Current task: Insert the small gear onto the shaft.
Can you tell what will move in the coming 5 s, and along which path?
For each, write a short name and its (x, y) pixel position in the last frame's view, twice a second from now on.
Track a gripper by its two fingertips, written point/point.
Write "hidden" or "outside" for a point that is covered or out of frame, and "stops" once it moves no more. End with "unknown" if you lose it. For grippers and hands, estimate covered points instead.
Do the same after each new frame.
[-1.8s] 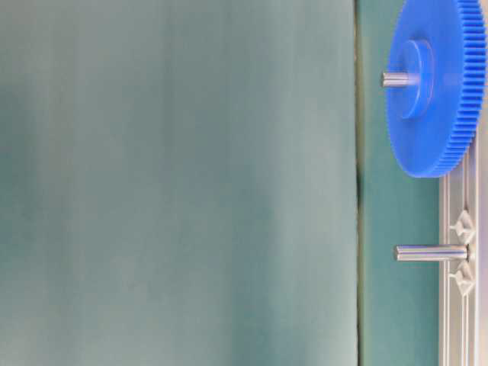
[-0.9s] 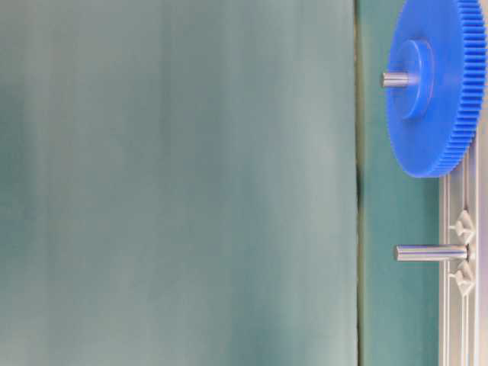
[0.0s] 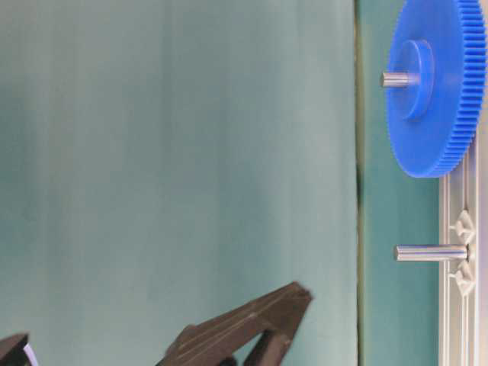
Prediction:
black robot gripper: (310, 295)/(297, 285) (403, 279)/(393, 268) (472, 282)/(464, 271) (486, 293)/(486, 280) outside outside outside outside outside outside outside

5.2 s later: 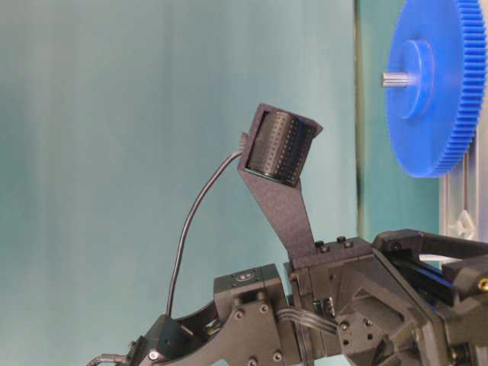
small blue gear: hidden hidden hidden hidden hidden hidden (462, 288) (411, 288) (386, 278) (374, 277) (351, 271)
black robot gripper: outside outside outside outside outside outside (461, 301)/(443, 275) (405, 298)/(375, 273) (379, 284)/(355, 263) (366, 283)/(343, 263) (343, 274)/(324, 257)

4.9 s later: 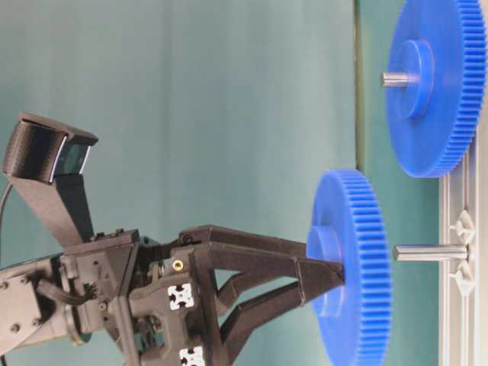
small blue gear: (352, 271) (349, 274) (362, 267) (367, 260) (393, 259) (395, 259) (396, 258) (398, 257) (403, 257) (409, 256) (421, 256)
black robot gripper: (343, 274)/(324, 257) (342, 274)/(323, 259) (357, 266)/(338, 255) (363, 258)/(342, 248) (390, 257)/(367, 247) (392, 257)/(369, 247) (393, 258)/(370, 247) (395, 257)/(372, 246) (400, 257)/(376, 245) (402, 256)/(377, 244) (392, 256)/(364, 243)

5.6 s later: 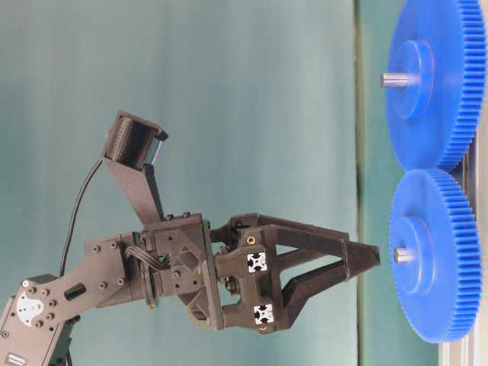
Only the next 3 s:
black robot gripper: (379, 255)/(348, 242) (364, 254)/(335, 239) (310, 244)/(290, 231) (276, 260)/(261, 245) (270, 261)/(256, 246) (264, 261)/(251, 247) (261, 262)/(249, 248)

